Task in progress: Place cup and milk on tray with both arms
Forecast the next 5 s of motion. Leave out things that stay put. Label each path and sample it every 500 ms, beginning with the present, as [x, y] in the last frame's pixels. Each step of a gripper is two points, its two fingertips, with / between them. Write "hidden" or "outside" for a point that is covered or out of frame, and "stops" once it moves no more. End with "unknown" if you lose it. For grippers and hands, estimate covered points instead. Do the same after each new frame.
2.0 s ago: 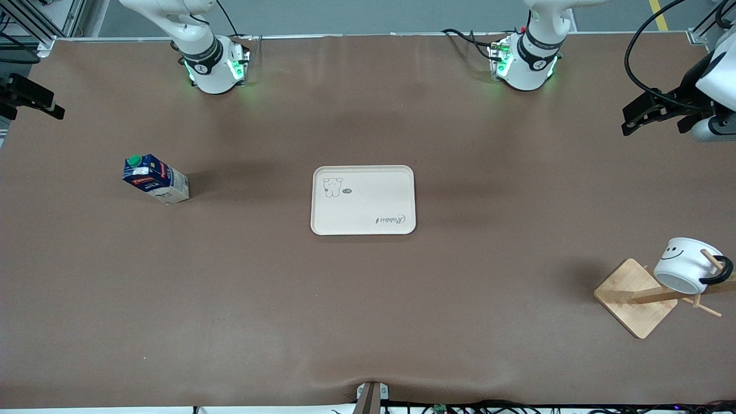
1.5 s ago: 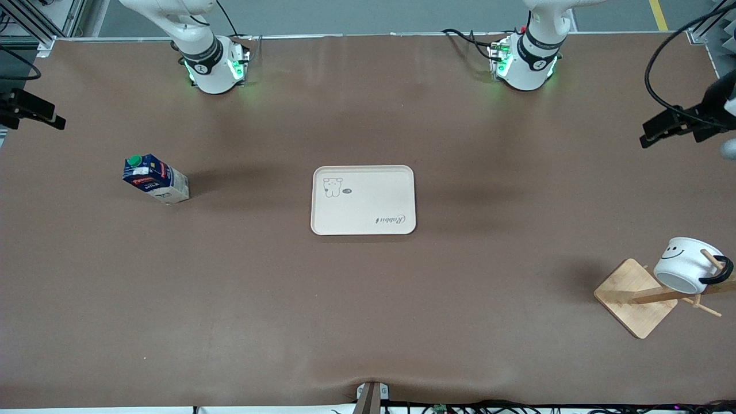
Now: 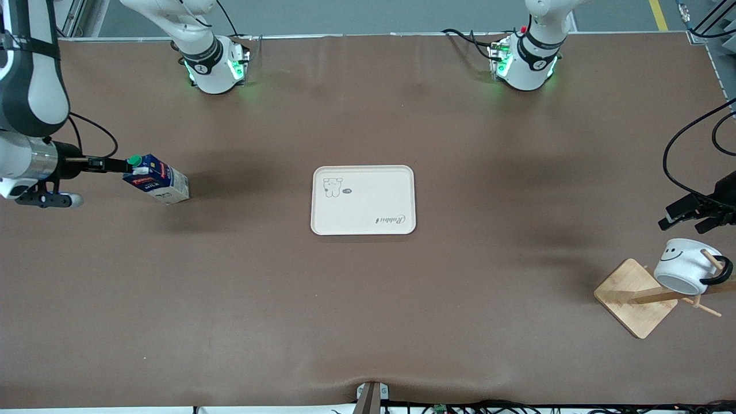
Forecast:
blue and white milk carton: [156, 179] [156, 179] [156, 179] [156, 179] [156, 179] [156, 179] [153, 176] [133, 180] [115, 185] [96, 190] [87, 192]
white smiley mug: [688, 267] [688, 267] [688, 267] [688, 267] [687, 268] [686, 269] [679, 263] [655, 247] [620, 244] [585, 241] [544, 233]
robot's left gripper: [664, 226]/[699, 229] [667, 235]/[702, 242] [666, 241]/[694, 248] [669, 247]/[684, 251] [670, 249]/[679, 251] [666, 250]/[670, 251] [661, 244]/[665, 245] [640, 225]/[643, 226] [616, 221]/[620, 222] [569, 219]/[573, 220] [523, 212]/[527, 213]
robot's right gripper: [97, 167]/[130, 169] [118, 170]/[149, 169] [121, 174]/[152, 170] [123, 174]/[154, 170] [128, 174]/[156, 170] [130, 173]/[153, 170] [129, 170]/[151, 167] [106, 171]/[129, 169] [89, 167]/[113, 165] [66, 180]/[91, 178] [52, 186]/[79, 184]

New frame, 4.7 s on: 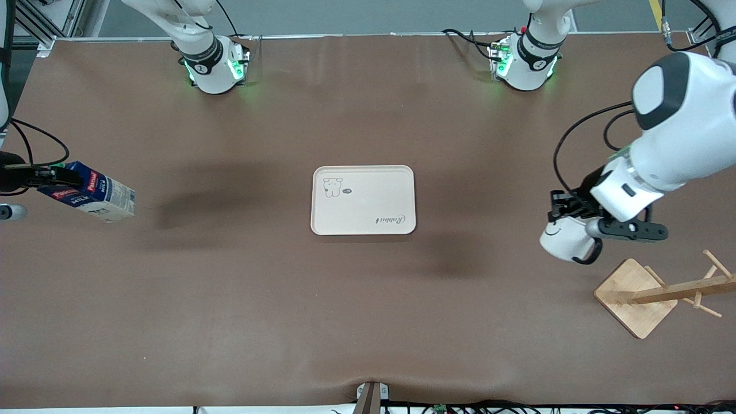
blue and white milk carton: [89, 192] [85, 192] [121, 177] [135, 175] [155, 172] [172, 168] [198, 169] [234, 172] [281, 177] [325, 181] [337, 182]
white smiley mug: [570, 239] [524, 229] [463, 208] [434, 183] [412, 177] hidden hidden hidden [398, 177] stops
robot's left gripper: [553, 218]/[557, 218] [505, 208]/[509, 208] [447, 191]/[451, 191] [413, 176]/[416, 176] [393, 168]/[396, 168] [382, 167]/[385, 167] [381, 169]/[384, 169] [373, 173]/[391, 168] [377, 187]/[410, 178] [447, 208]/[484, 198] [513, 228]/[553, 215]
robot's right gripper: [57, 184]/[83, 183] [53, 183]/[80, 181] [90, 172]/[115, 170] [104, 171]/[129, 168] [124, 168]/[149, 167] [149, 164]/[175, 164] [164, 161]/[190, 161] [210, 164]/[236, 164] [263, 167]/[288, 170] [310, 174]/[333, 177] [323, 173]/[346, 176]

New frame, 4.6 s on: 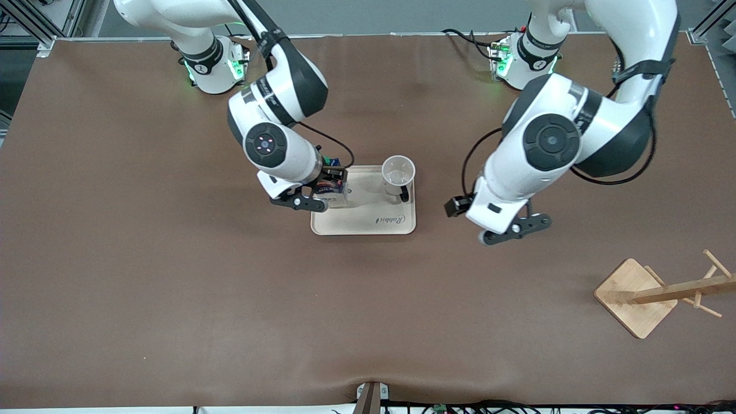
robot's left gripper: [458, 212]/[495, 201] [526, 229]/[565, 217] [580, 220]/[624, 210] [629, 178]/[682, 172] [652, 144]/[704, 135] [648, 135]/[700, 127] [638, 129]/[690, 123] [637, 129]/[688, 122] [632, 129]/[683, 123] [611, 130]/[662, 128] [617, 131]/[668, 128]
robot's right gripper: [314, 173]/[337, 177] [323, 173]/[346, 176] [318, 173]/[350, 178] [314, 173]/[347, 179] [258, 177]/[295, 187] [147, 171]/[189, 186] [50, 136]/[93, 150] [35, 131]/[77, 141] [28, 132]/[73, 141] [32, 122]/[76, 132] [25, 122]/[69, 132]

